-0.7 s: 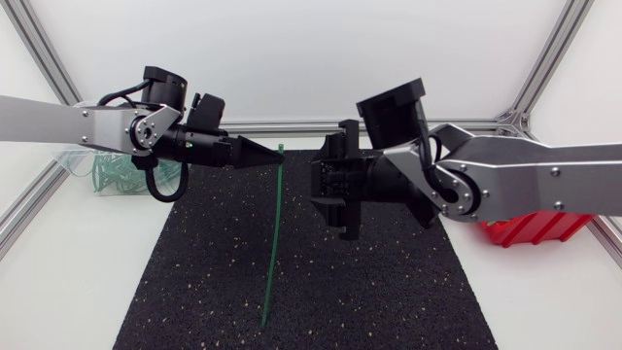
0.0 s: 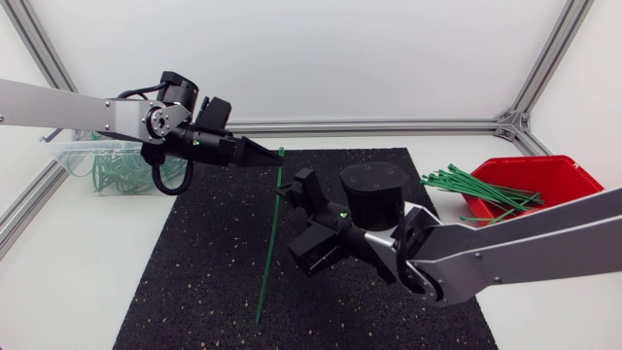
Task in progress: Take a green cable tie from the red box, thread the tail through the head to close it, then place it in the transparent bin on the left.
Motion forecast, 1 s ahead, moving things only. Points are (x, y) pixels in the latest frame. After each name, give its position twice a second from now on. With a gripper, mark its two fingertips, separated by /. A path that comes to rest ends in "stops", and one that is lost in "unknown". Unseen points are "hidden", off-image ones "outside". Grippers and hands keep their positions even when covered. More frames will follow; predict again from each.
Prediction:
robot's right gripper: (288, 217)/(275, 187) (270, 240)/(258, 225) (252, 277)/(245, 270)

